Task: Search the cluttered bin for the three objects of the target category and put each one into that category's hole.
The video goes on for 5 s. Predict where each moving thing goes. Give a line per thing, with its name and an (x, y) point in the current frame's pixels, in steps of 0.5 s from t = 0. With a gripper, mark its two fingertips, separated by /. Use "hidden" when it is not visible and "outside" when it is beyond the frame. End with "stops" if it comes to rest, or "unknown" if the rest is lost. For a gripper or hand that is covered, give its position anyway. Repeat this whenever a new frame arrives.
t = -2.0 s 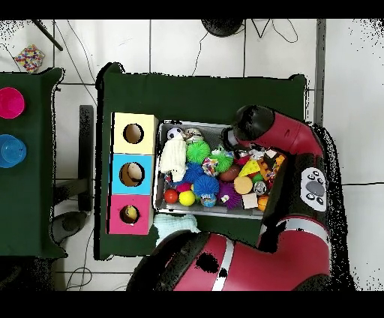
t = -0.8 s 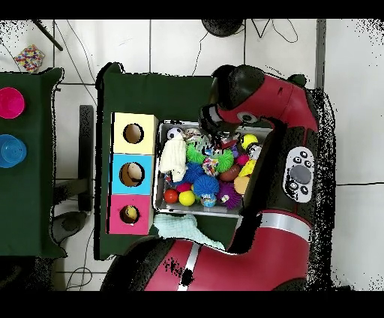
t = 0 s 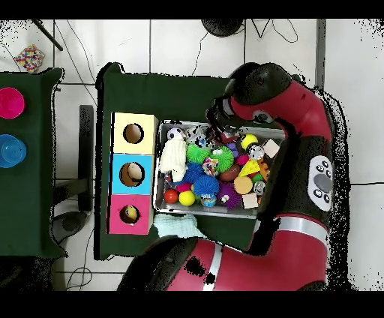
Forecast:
white and blue crumpled paper ball: (200, 137) (198, 145) (188, 157) (178, 160) (167, 154) (149, 148) (141, 148) (139, 152) (131, 159) (124, 168) (126, 165)
gripper: (211, 139)/(211, 139) (213, 146)/(213, 146) (199, 160)/(199, 160) (187, 164)/(187, 164) (180, 158)/(180, 158) (159, 153)/(159, 153) (152, 155)/(152, 155) (154, 155)/(154, 155) (141, 164)/(141, 164) (130, 174)/(130, 174) (133, 172)/(133, 172)

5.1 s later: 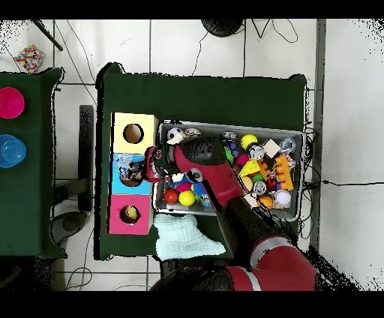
white and blue crumpled paper ball: (126, 165) (125, 167) (125, 171) (136, 172) stops
gripper: (133, 172)/(133, 172) (133, 174)/(133, 174) (134, 177)/(134, 178) (135, 178)/(138, 190) (141, 176)/(144, 188) (155, 172)/(160, 183) (194, 148)/(200, 160) (224, 139)/(230, 150) (228, 137)/(234, 149) (227, 132)/(233, 143) (228, 126)/(233, 138)

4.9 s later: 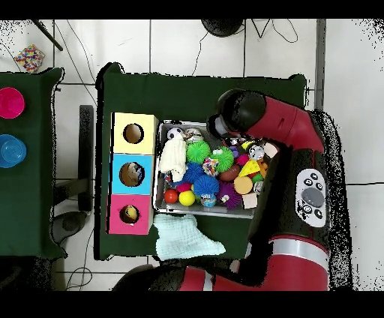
gripper: (228, 126)/(233, 138) (225, 131)/(229, 142) (214, 142)/(218, 153) (202, 141)/(204, 153) (201, 148)/(204, 160) (215, 167)/(219, 177) (218, 167)/(222, 178) (220, 160)/(223, 171) (215, 158)/(216, 169) (206, 168)/(208, 179) (206, 178)/(206, 179)

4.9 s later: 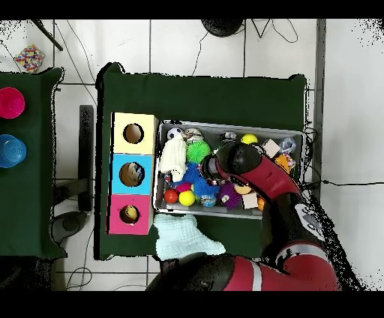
multicoloured crumpled paper ball: hidden hidden hidden hidden (203, 157) (190, 150) (175, 146) (161, 141) (147, 135) (139, 133) hidden
gripper: (206, 173)/(208, 181) (206, 178)/(206, 178) (206, 177)/(206, 177) (209, 173)/(209, 173) (211, 163)/(211, 163) (196, 158)/(196, 158) (181, 150)/(181, 150) (166, 148)/(166, 148) (152, 142)/(152, 142) (148, 135)/(148, 135) (145, 142)/(145, 142)

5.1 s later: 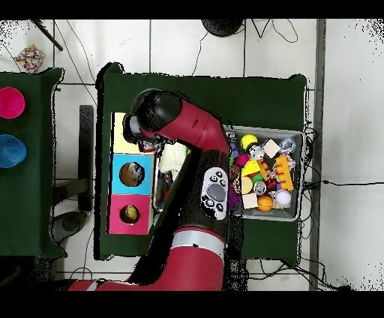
blue plastic cup: (10, 151) (8, 151) (8, 151) (7, 153) (1, 152) (0, 150) hidden hidden hidden hidden hidden
gripper: (144, 148)/(144, 148) (137, 153)/(137, 153) (132, 150)/(132, 150) (123, 142)/(123, 142) (122, 134)/(122, 134) (124, 134)/(124, 134) (139, 133)/(139, 133) (146, 135)/(146, 135) stops

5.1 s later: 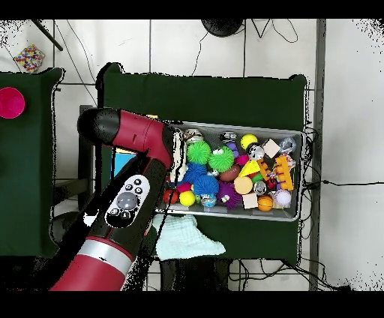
gripper: (146, 133)/(147, 136) (146, 134)/(147, 136) (145, 134)/(146, 136) (144, 133)/(145, 136) (144, 133)/(145, 135) (144, 133)/(145, 135) (144, 133)/(145, 135) (144, 133)/(145, 136) (145, 133)/(145, 136) (158, 126)/(159, 131) (176, 108)/(178, 122)

